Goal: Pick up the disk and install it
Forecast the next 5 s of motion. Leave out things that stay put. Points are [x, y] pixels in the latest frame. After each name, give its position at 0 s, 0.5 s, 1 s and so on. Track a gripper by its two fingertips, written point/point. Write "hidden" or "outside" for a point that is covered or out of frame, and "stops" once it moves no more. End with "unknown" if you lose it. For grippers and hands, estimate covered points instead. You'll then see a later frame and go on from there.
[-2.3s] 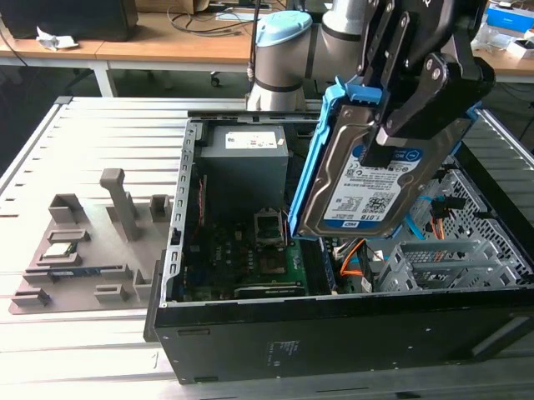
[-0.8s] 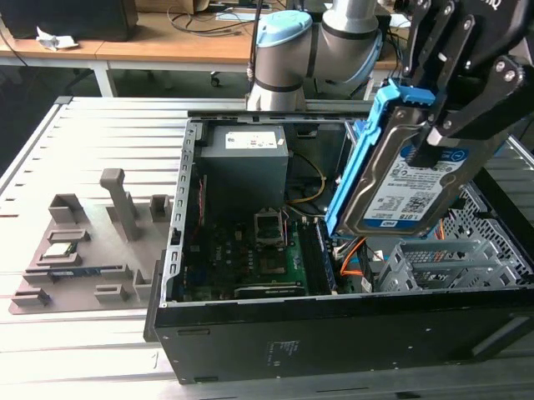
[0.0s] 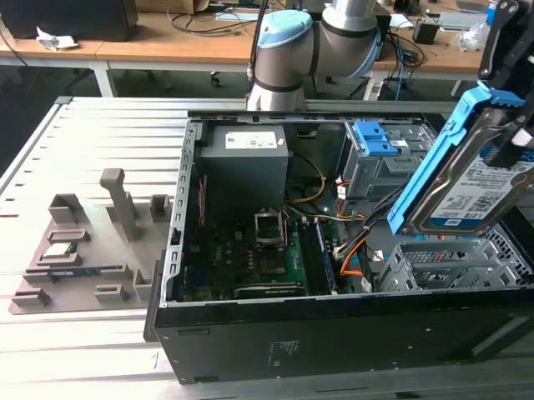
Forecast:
hard disk in blue caddy: [485, 168] [505, 169] [519, 170] [526, 172] [519, 177] [512, 183] [505, 189] [498, 194] [490, 202] [480, 211] [471, 218]
gripper: [457, 144]/[471, 164] [491, 144]/[508, 164] [515, 145]/[532, 164] [515, 145]/[532, 165] [515, 145]/[532, 165] [507, 156]/[523, 176] [493, 169]/[508, 188] [487, 174]/[501, 193] [479, 182]/[492, 201] [471, 190]/[484, 209] [464, 197]/[476, 217]

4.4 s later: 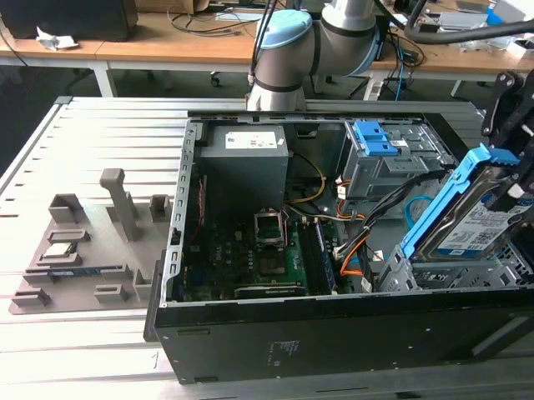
hard disk in blue caddy: [481, 209] [473, 216] [466, 223] [460, 229] [452, 238] [443, 249] [440, 256] [437, 264] stops
gripper: [473, 188]/[485, 208] [465, 196]/[476, 216] [459, 203]/[470, 223] [453, 211]/[464, 230] [450, 215]/[461, 234] [450, 215]/[461, 235] [449, 212]/[462, 237] [455, 225]/[455, 225] [455, 225]/[455, 225] [455, 225]/[455, 225] [457, 213]/[457, 213]

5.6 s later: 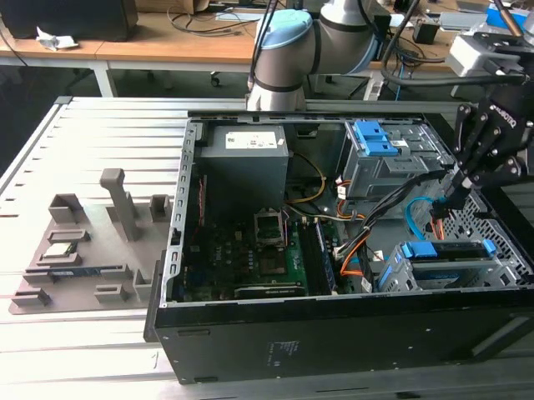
orange and black power cable: [442, 216] [442, 216] [442, 216] [442, 217] [443, 218] [444, 219] [446, 220] [447, 221] [448, 224] [449, 227] [450, 229]
gripper: [447, 200]/[447, 200] [448, 196]/[449, 196] [444, 192]/[453, 207] [447, 202]/[456, 218] [447, 203]/[456, 218] [450, 209]/[453, 213] [451, 210]/[453, 214] [455, 217]/[458, 222] [456, 224]/[458, 228] [455, 230]/[458, 234] [457, 235]/[459, 240]

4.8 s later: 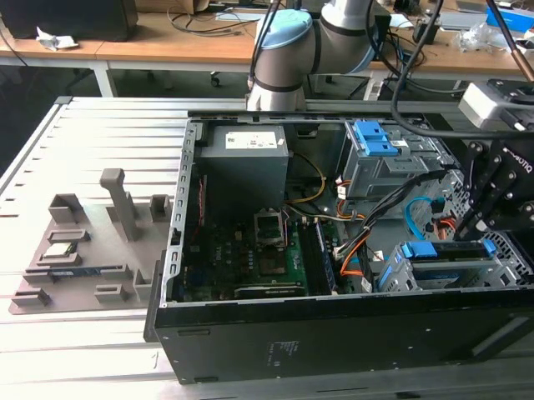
gripper: [456, 233]/[459, 238] [457, 236]/[460, 241] [459, 235]/[461, 240] [460, 237]/[463, 241] [459, 238]/[462, 242] [457, 241]/[460, 246] [455, 243]/[458, 247] [456, 238]/[461, 247] [472, 226]/[472, 226] [479, 217]/[480, 217] [480, 217]/[480, 217]

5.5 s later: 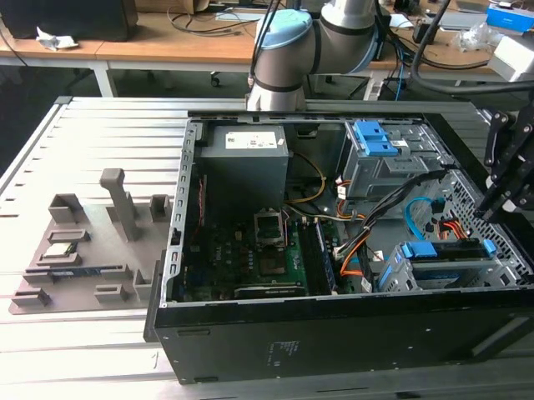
gripper: [478, 214]/[481, 220] [475, 209]/[484, 223] [449, 194]/[457, 206] [435, 195]/[443, 207] [424, 197]/[432, 209] [420, 201]/[427, 213] [419, 201]/[427, 213] [422, 205]/[424, 209] [424, 210]/[426, 214] [426, 222]/[429, 226] [428, 230]/[431, 234]

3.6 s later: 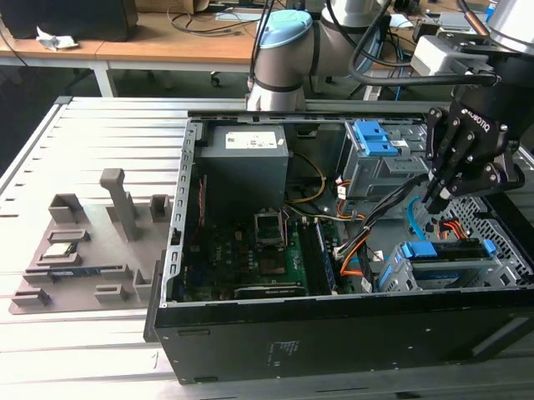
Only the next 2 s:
gripper: [422, 205]/[424, 209] [425, 214]/[428, 217] [427, 224]/[430, 228] [429, 232]/[431, 236] [430, 237]/[433, 241]

